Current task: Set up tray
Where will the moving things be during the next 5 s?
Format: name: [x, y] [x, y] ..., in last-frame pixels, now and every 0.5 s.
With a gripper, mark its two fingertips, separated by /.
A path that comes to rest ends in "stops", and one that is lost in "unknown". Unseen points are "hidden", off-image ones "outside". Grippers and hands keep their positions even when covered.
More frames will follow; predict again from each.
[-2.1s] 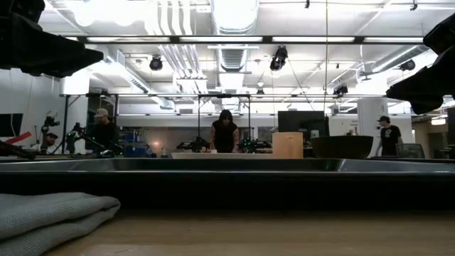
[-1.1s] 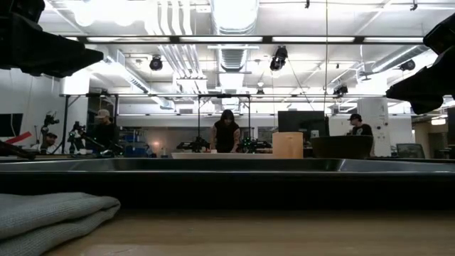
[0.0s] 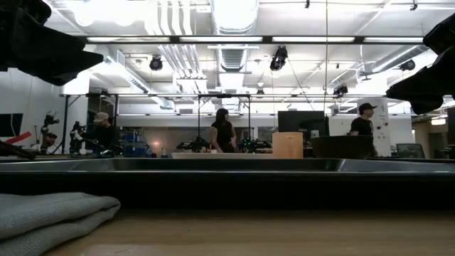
robot's right gripper: [390, 91]/[386, 94] [383, 40]/[375, 49] [332, 6]/[338, 13] [285, 74]/[297, 81] [279, 116]/[291, 120] [283, 127]/[295, 129] [285, 132]/[297, 134] [291, 130]/[303, 131] [282, 119]/[295, 121] [281, 130]/[298, 130] [280, 138]/[297, 139]

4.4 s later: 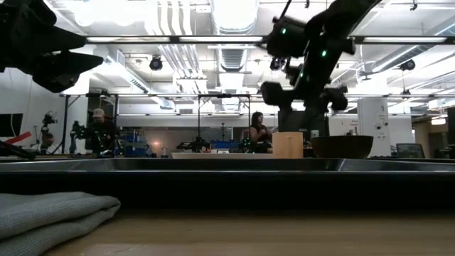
peach plastic mug: [288, 146] [287, 146] [287, 145] [287, 144] [284, 134] [265, 95] [216, 73] [173, 60] [143, 55] [135, 61] [136, 73]
robot's left gripper: [97, 65]/[83, 50] [97, 65]/[83, 50] [97, 64]/[83, 50] [97, 64]/[83, 50] [97, 64]/[83, 50] [100, 53]/[86, 45] [109, 30]/[89, 37] [125, 24]/[101, 33] [123, 41]/[96, 49] [111, 49]/[110, 49] [117, 65]/[117, 65]
robot's right gripper: [282, 125]/[298, 126] [280, 136]/[297, 136] [281, 146]/[297, 146] [284, 145]/[286, 145] [290, 126]/[292, 125] [279, 72]/[281, 73] [248, 63]/[248, 65] [198, 51]/[199, 53] [170, 33]/[171, 35] [169, 28]/[171, 35] [211, 14]/[216, 24]

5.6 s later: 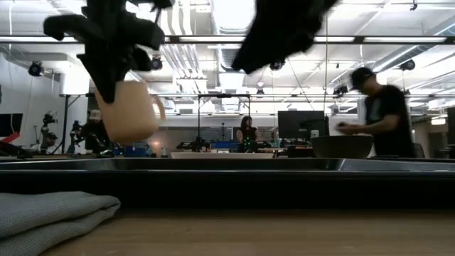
peach plastic mug: [128, 112] [124, 141] [130, 141] [136, 141] stops
robot's left gripper: [107, 102]/[107, 102] [104, 127]/[104, 127] [119, 118]/[113, 116] [149, 42]/[143, 36] [132, 19]/[126, 11] [111, 53]/[103, 48] [102, 80]/[93, 77] [108, 103]/[101, 105] [112, 116]/[104, 118] [115, 134]/[108, 136] [105, 133]/[97, 133]
robot's right gripper: [235, 72]/[245, 76] [249, 90]/[259, 95] [247, 82]/[257, 89] [228, 93]/[244, 94] [199, 105]/[209, 108] [204, 91]/[209, 94] [197, 119]/[202, 122] [176, 117]/[181, 120] [165, 130]/[171, 134] [154, 113]/[160, 118] [158, 117]/[164, 121]

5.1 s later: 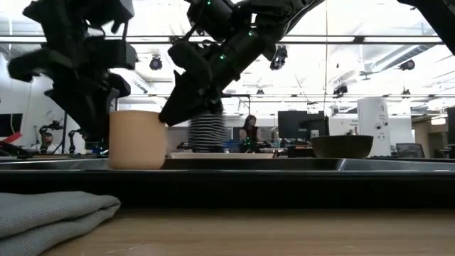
peach plastic mug: [137, 140] [126, 141] [126, 141] [126, 141] [126, 141] [126, 141] [139, 141] [144, 141] stops
robot's left gripper: [102, 130]/[93, 130] [115, 115]/[105, 113] [127, 69]/[120, 69] [124, 69]/[120, 69] [118, 54]/[115, 53] [116, 55]/[113, 54] [114, 56]/[110, 54] [98, 43]/[91, 38] [97, 41]/[90, 36] [97, 41]/[90, 37] [111, 62]/[108, 63]
robot's right gripper: [159, 118]/[165, 122] [158, 139]/[164, 141] [160, 113]/[166, 118] [140, 87]/[149, 95] [103, 90]/[115, 99] [110, 117]/[121, 121] [132, 122]/[132, 123] [152, 126]/[152, 126] [158, 126]/[156, 126] [156, 123]/[147, 121] [167, 62]/[161, 68]

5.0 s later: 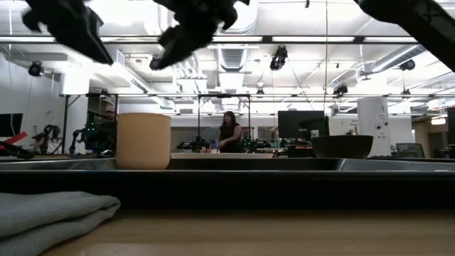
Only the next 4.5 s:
robot's left gripper: [111, 62]/[108, 63] [116, 99]/[112, 101] [131, 115]/[128, 117] [129, 139]/[125, 142] [111, 129]/[106, 129] [123, 94]/[122, 94] [124, 69]/[123, 66] [134, 67]/[133, 64] [137, 64]/[136, 61] [137, 64]/[136, 61]
robot's right gripper: [167, 62]/[161, 68] [204, 51]/[193, 66] [176, 5]/[160, 34] outside/[145, 0] outside/[157, 18] [213, 75]/[213, 71] [238, 59]/[243, 56] [257, 67]/[265, 69] [254, 124]/[262, 124] [258, 138]/[266, 139]

